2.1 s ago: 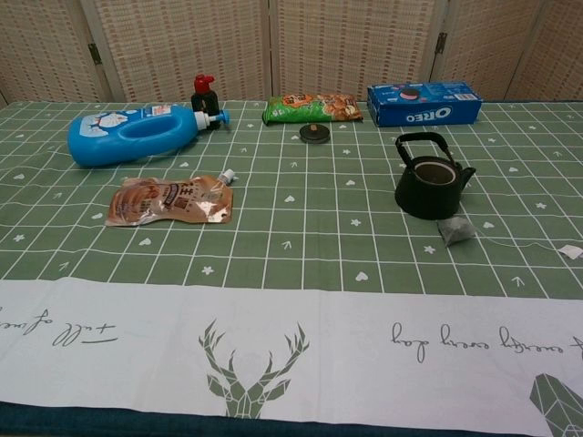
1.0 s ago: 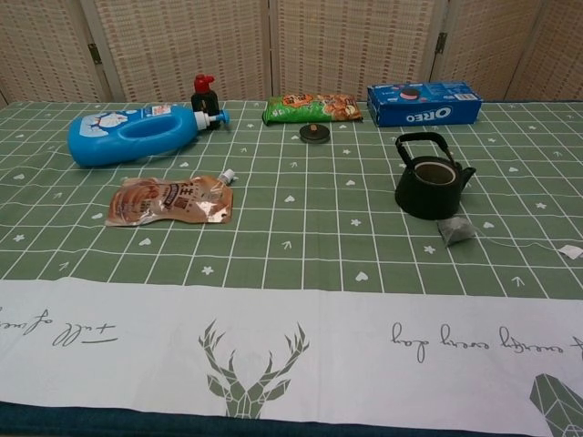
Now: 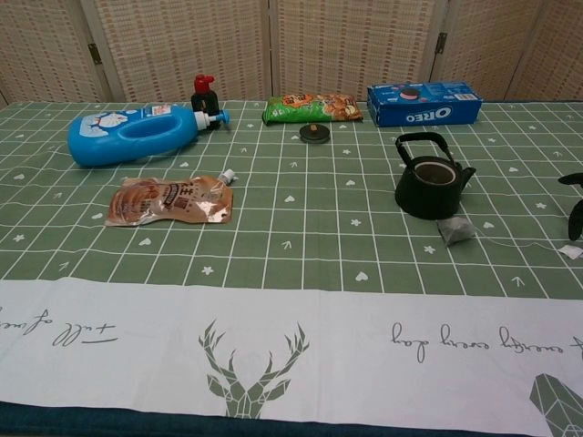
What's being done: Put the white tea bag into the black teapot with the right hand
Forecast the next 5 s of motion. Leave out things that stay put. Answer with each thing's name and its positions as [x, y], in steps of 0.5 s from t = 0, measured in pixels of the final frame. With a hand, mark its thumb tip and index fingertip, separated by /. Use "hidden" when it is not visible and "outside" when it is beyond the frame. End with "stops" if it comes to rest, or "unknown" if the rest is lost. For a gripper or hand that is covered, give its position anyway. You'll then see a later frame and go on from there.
white tea bag: [456, 230] [456, 230] [456, 230] [456, 230] [456, 230] [456, 230] [479, 222] [490, 196] [451, 173] [437, 167] [435, 173]
robot hand: [581, 259]/[573, 239] [578, 261]/[562, 241] [574, 260]/[561, 245] [574, 259]/[567, 250] [577, 258]/[576, 251] [577, 236]/[577, 229] [553, 157]/[555, 148] [522, 81]/[524, 71] [493, 54]/[497, 44] [466, 60]/[468, 51] [464, 93]/[465, 84]

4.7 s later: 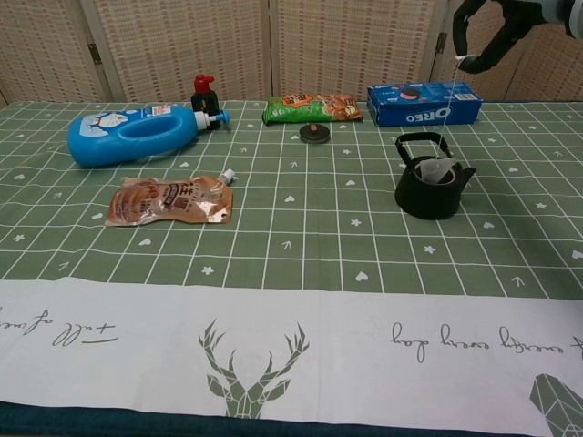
robot hand: [459, 66]/[462, 56] [467, 112]/[467, 104] [463, 169]/[459, 162] [452, 233]/[421, 178] [495, 191]/[463, 153] [475, 171]/[430, 124] [483, 171]/[444, 136] [486, 174]/[453, 149] [470, 191]/[438, 163] [458, 197]/[429, 170] [469, 178]/[433, 142]

